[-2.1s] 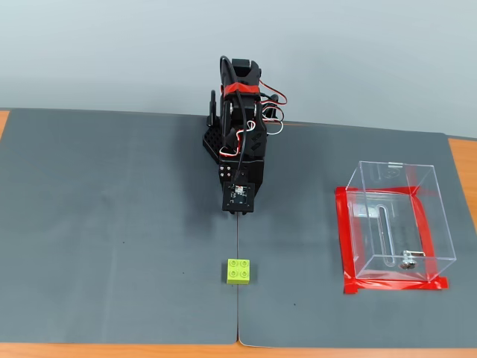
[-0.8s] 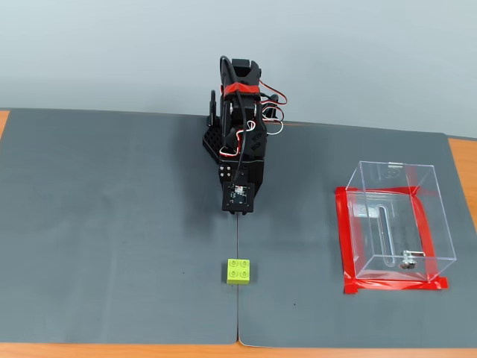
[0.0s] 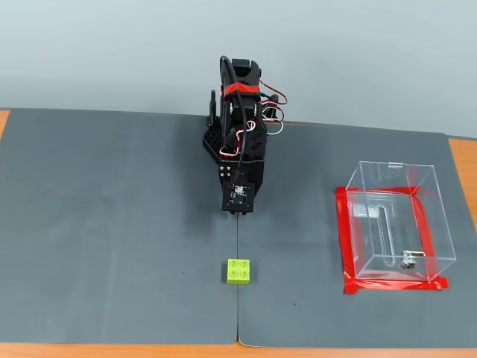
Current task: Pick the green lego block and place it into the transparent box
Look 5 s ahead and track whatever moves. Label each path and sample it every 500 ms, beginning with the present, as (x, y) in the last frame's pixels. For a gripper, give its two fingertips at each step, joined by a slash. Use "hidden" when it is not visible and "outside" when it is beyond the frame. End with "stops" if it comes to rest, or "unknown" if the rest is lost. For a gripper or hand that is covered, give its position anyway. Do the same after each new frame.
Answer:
gripper: (235, 215)/(236, 217) (237, 211)/(238, 212) (239, 204)/(239, 206) (250, 218)/(252, 220) (253, 230)/(257, 240) (258, 234)/(261, 254) (257, 244)/(260, 267) (257, 255)/(264, 279) (256, 256)/(262, 280) (250, 258)/(255, 283) (252, 264)/(258, 290)

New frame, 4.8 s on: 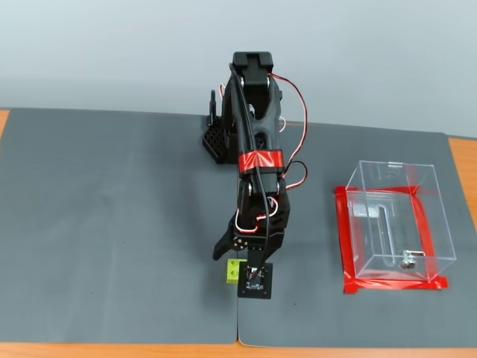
green lego block: (238, 271) (238, 271) (238, 271) (238, 271) (238, 271) (238, 271) (238, 272) (248, 270) (258, 258) (292, 230) (368, 193)
gripper: (251, 262)/(257, 288) (251, 265)/(257, 291) (252, 271)/(258, 296) (252, 271)/(257, 296) (250, 270)/(255, 295) (250, 270)/(255, 295) (248, 270)/(251, 282) (254, 273)/(257, 284) (264, 263)/(268, 270) (280, 245)/(288, 248) (370, 199)/(384, 198)

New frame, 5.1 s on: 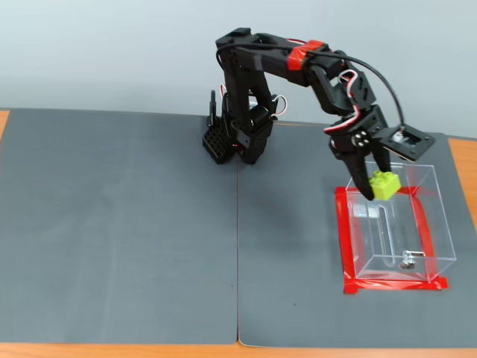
green lego block: (384, 185) (402, 191) (407, 191) (403, 198) (390, 221) (385, 230) stops
gripper: (379, 193)/(394, 192) (403, 191)/(419, 190) (401, 195)/(416, 195) (402, 191)/(428, 191) (409, 180)/(413, 179) (325, 165)/(326, 164) (242, 168)/(243, 167) (237, 197)/(237, 197) (246, 219)/(247, 220) (242, 223)/(243, 223) (240, 212)/(241, 213)

